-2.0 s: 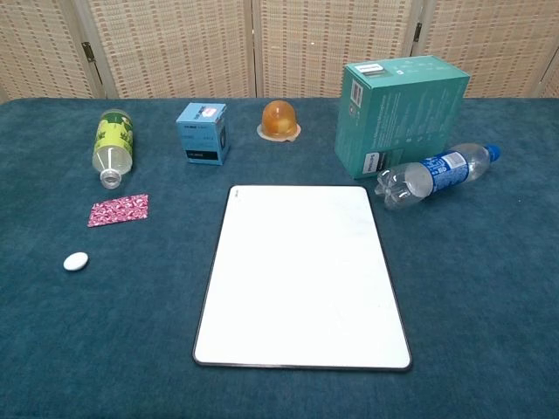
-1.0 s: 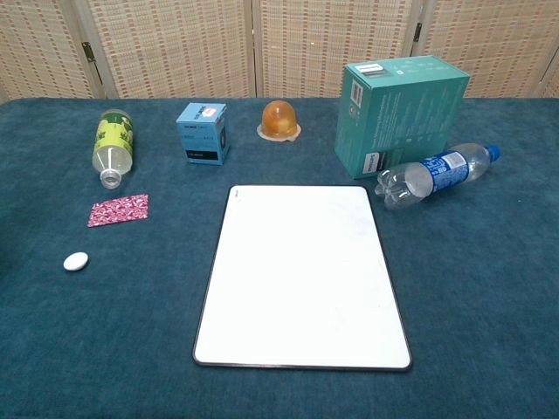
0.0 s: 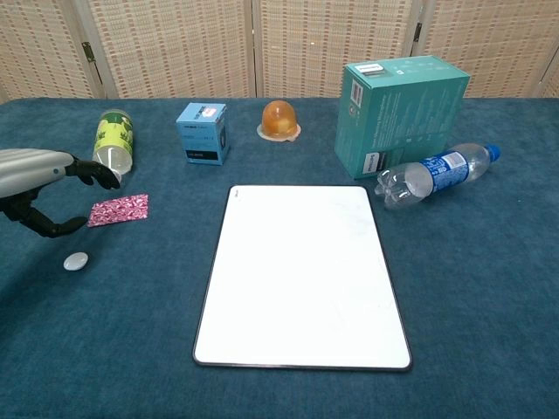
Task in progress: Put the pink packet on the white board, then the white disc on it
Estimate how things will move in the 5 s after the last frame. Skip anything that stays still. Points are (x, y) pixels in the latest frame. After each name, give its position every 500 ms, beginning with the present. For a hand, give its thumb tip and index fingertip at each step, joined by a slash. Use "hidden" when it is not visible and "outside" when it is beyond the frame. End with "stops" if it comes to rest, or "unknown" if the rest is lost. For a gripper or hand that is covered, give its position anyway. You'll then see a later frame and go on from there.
pink patterned packet: (119, 210) (119, 210) (119, 210) (119, 211) (122, 213) (123, 214) (123, 214) (123, 216) (120, 226) stops
plastic bottle with green label: (114, 146) (114, 146) (114, 145) (114, 145) (114, 144) (112, 144) (105, 142) (79, 151) stops
robot hand: (86, 219)/(110, 188) (97, 229)/(116, 198) (102, 228)/(116, 199) (105, 223)/(117, 196) (112, 228)/(126, 200) (119, 231)/(136, 200) (121, 230)/(135, 194) (122, 236)/(137, 203) (125, 244)/(141, 212) (121, 236)/(146, 204) (112, 244)/(138, 209)

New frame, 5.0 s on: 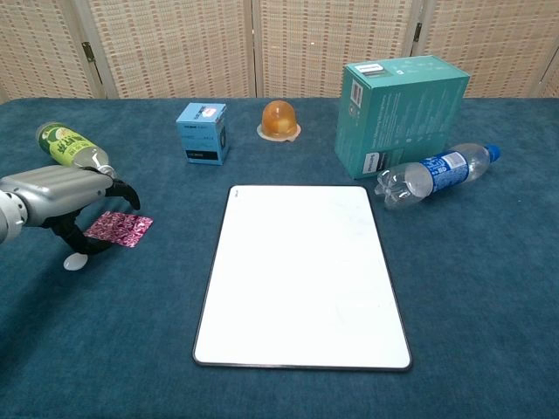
pink patterned packet: (120, 229) (120, 229) (118, 230) (138, 217) (205, 227) (244, 241) (255, 254) stops
robot hand: (112, 244)/(138, 209) (114, 244)/(135, 217) (114, 244)/(134, 217) (132, 233)/(156, 206) (197, 244)/(226, 217) (235, 258)/(265, 230) (218, 251)/(249, 217) (135, 248)/(160, 220) (79, 260)/(102, 236) (72, 269)/(90, 247) (73, 271)/(88, 253)

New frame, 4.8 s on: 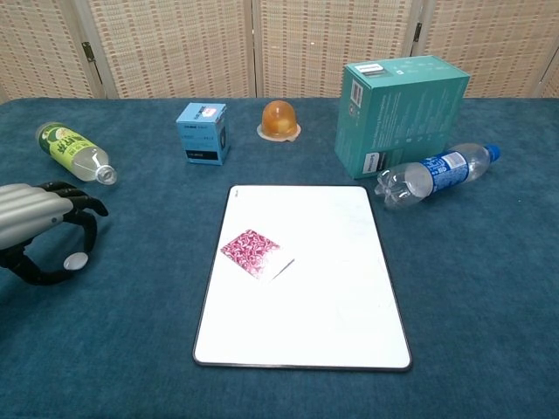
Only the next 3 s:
white disc: (76, 261) (77, 259) (114, 238) (221, 230) (258, 243) (267, 251) (263, 253)
robot hand: (73, 272)/(87, 252) (74, 270)/(88, 253) (110, 249)/(126, 231) (217, 241)/(233, 224) (254, 253)/(269, 237) (262, 257)/(284, 236) (219, 223)/(251, 182)

